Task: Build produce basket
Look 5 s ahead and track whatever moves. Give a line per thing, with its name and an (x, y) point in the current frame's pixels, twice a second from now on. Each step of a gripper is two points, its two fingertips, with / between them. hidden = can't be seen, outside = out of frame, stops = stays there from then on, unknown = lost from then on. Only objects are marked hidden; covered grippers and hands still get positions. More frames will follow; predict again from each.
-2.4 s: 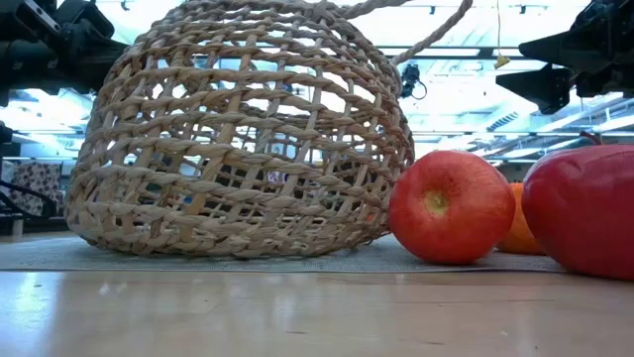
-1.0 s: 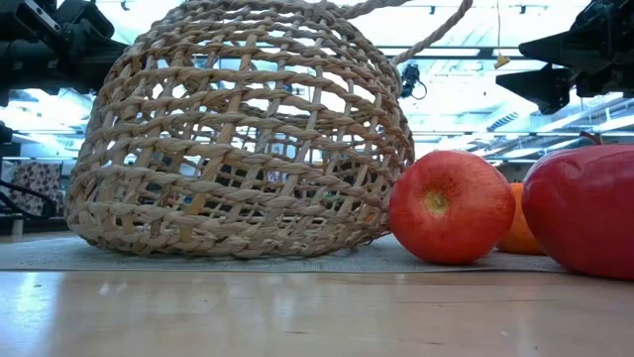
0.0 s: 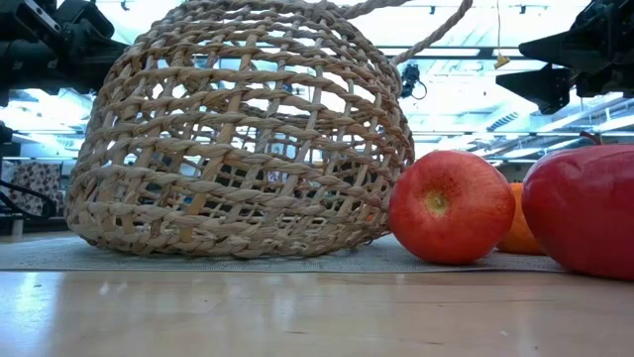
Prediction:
right gripper: (518, 48)/(495, 79) (520, 28)/(495, 69) (528, 8)/(505, 31) (523, 0)/(504, 14) (504, 0)/(491, 25) (487, 7)/(481, 45) (504, 37)/(505, 79) (576, 68)/(579, 86) outside outside outside

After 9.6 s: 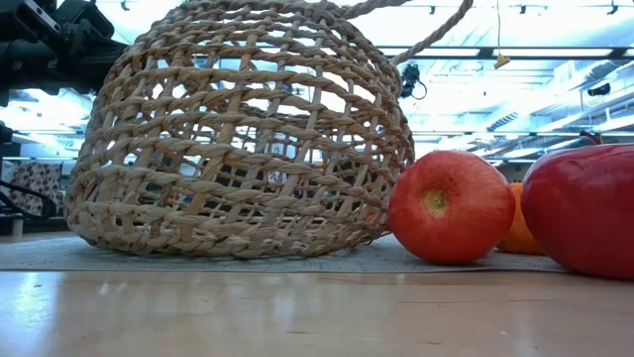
yellow-red mango: hidden hidden hidden hidden hidden hidden (258, 87) (265, 136) (256, 139) (325, 193) (344, 193)
right gripper: outside outside outside outside outside outside (254, 84)/(273, 117) (249, 134)/(276, 154) (245, 142)/(273, 158) (244, 148)/(276, 159) (277, 71)/(305, 91)

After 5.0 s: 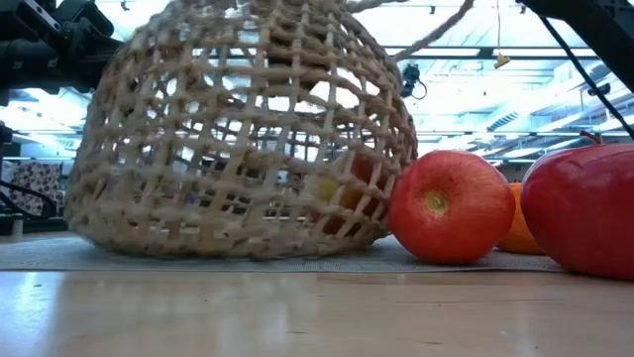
right gripper: (277, 71)/(305, 91) (321, 12)/(342, 42) outside outside (520, 64)/(512, 74) (600, 109)/(569, 121) (609, 183)/(573, 178) outside outside outside outside

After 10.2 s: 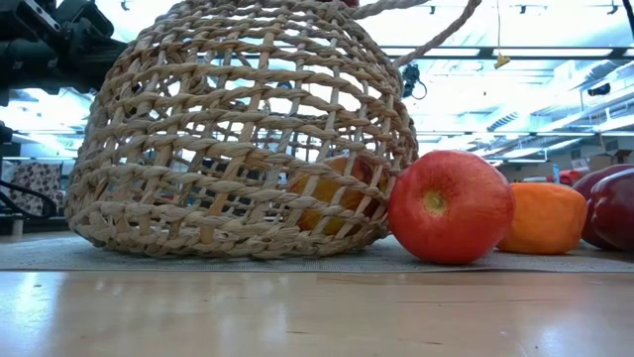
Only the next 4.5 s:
deep red apple with stem: (332, 0) (320, 15) (303, 40) (276, 85) (263, 108) (265, 100) (269, 86) (273, 73) (286, 48) (288, 39)
left gripper: (158, 61)/(176, 84) (158, 61)/(176, 84) (158, 61)/(176, 84) (158, 61)/(176, 84) (158, 61)/(176, 84) (158, 61)/(176, 84) (158, 61)/(176, 84) (158, 61)/(176, 84) (174, 34)/(189, 56) (187, 7)/(198, 18)
right gripper: outside (310, 7)/(330, 32) (294, 31)/(312, 56) (269, 79)/(287, 98) (259, 100)/(276, 118) (260, 90)/(277, 109) (263, 75)/(281, 96) (265, 60)/(284, 83) (278, 35)/(297, 58) (280, 26)/(299, 49)

